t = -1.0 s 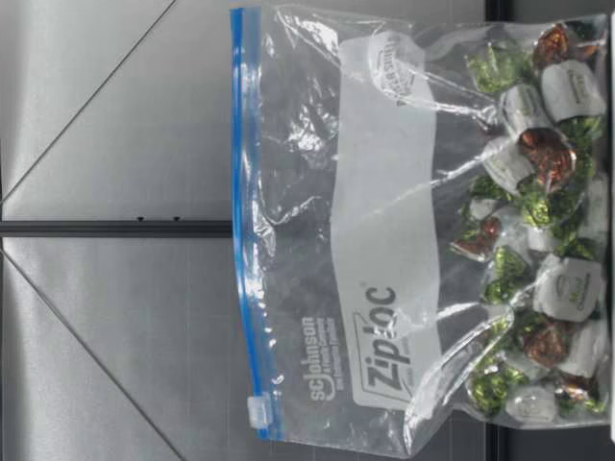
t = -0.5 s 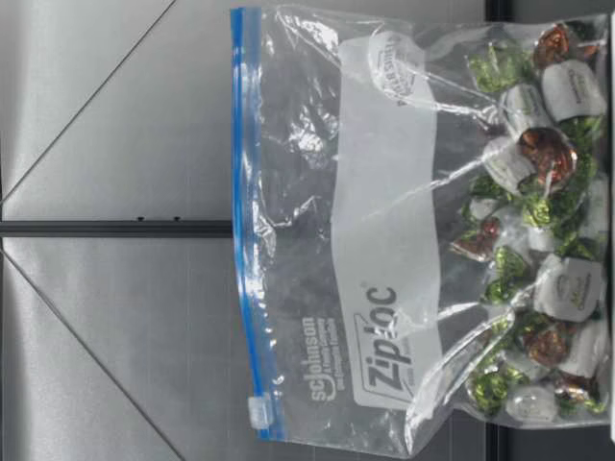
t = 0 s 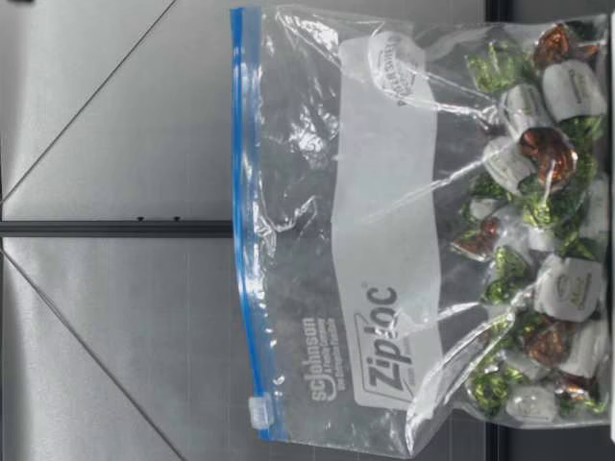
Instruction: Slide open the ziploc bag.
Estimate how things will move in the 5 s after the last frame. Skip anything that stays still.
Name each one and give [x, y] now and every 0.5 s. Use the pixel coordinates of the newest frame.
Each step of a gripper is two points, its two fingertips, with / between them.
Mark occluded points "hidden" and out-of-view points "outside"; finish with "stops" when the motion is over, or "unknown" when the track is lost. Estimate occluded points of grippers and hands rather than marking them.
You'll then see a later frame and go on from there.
robot's right gripper: outside outside/[43, 290] [112, 397]/[151, 366] [189, 427]/[220, 392] [235, 431]/[260, 397] [260, 407]/[266, 399] [265, 299]/[268, 298] [262, 97]/[265, 99] outside outside [246, 1]/[273, 35]

